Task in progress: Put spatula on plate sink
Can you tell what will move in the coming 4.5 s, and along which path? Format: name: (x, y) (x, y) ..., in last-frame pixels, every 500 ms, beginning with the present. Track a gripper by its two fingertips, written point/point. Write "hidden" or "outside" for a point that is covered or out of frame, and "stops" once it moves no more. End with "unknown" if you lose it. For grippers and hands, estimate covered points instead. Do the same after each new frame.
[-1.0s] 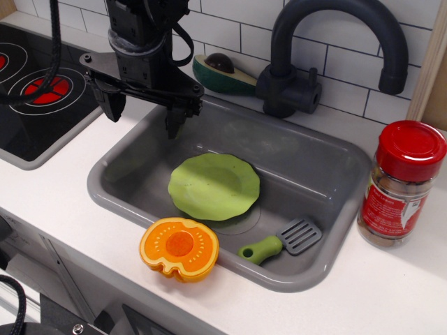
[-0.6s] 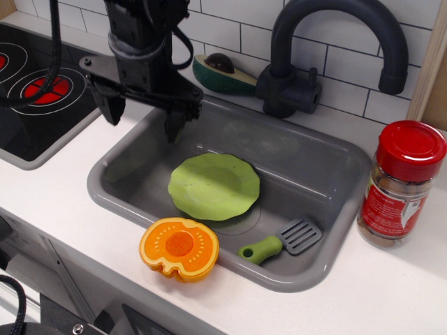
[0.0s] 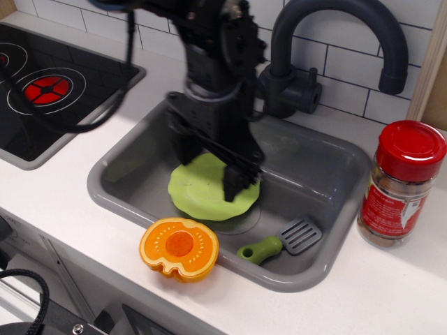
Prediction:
green-handled gray spatula: (281, 242) (281, 242) (281, 242) (281, 242) (281, 242) (268, 214) (223, 174) (205, 172) (203, 178) (204, 177)
black robot gripper: (185, 165)/(230, 201) (230, 191)/(271, 234) (245, 218)/(282, 260) (246, 233)/(275, 267) (251, 247)/(267, 265) (241, 220)/(258, 241) (196, 181)/(212, 201) (176, 179)/(194, 198) (176, 178)/(200, 198) (178, 165)/(213, 191)

